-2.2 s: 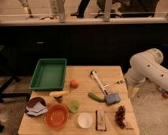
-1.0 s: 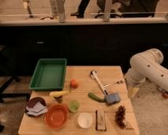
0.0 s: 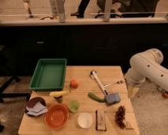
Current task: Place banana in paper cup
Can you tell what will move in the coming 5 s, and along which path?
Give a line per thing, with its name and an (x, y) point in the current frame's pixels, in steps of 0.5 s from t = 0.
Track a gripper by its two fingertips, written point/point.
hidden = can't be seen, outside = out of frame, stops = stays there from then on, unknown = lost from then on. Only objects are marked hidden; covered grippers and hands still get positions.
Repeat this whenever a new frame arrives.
robot's right gripper: (129, 97)/(124, 78) (129, 97)/(124, 78) (130, 96)/(124, 78) (121, 96)/(114, 78) (112, 96)/(105, 78) (108, 97)/(102, 79) (108, 97)/(102, 79) (106, 98)/(101, 81) (97, 102)/(92, 84) (88, 105)/(84, 86) (84, 106)/(80, 88)

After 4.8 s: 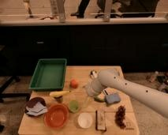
yellow banana: (60, 94) (60, 94) (60, 94) (60, 94) (60, 94) (60, 94) (59, 95) (58, 95) (59, 91) (65, 86) (73, 85)
robot's right gripper: (84, 106)/(80, 88) (84, 106)/(80, 88) (82, 105)/(79, 87) (71, 103)/(68, 85) (66, 100)/(64, 83) (65, 96)/(64, 89) (65, 93)/(65, 92) (64, 93)/(64, 92) (64, 90)/(64, 89) (71, 84)/(71, 83) (79, 84)/(79, 82)

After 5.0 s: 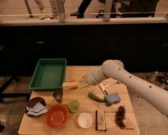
yellow banana: (73, 85) (74, 94) (74, 94) (77, 96) (80, 99) (85, 104) (86, 108) (85, 112) (85, 116) (84, 119) (84, 119)
robot's right gripper: (79, 84)/(79, 82) (82, 92)/(81, 91) (81, 92)/(81, 91) (81, 93)/(81, 91) (87, 97)/(87, 96) (94, 103)/(93, 101) (94, 107)/(94, 105) (93, 110)/(93, 109) (93, 115)/(93, 113) (92, 117)/(92, 116) (92, 121)/(91, 113)

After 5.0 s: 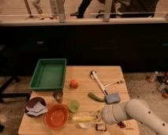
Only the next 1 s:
robot's right gripper: (92, 121)/(91, 113) (93, 128)/(91, 106) (93, 129)/(91, 105)

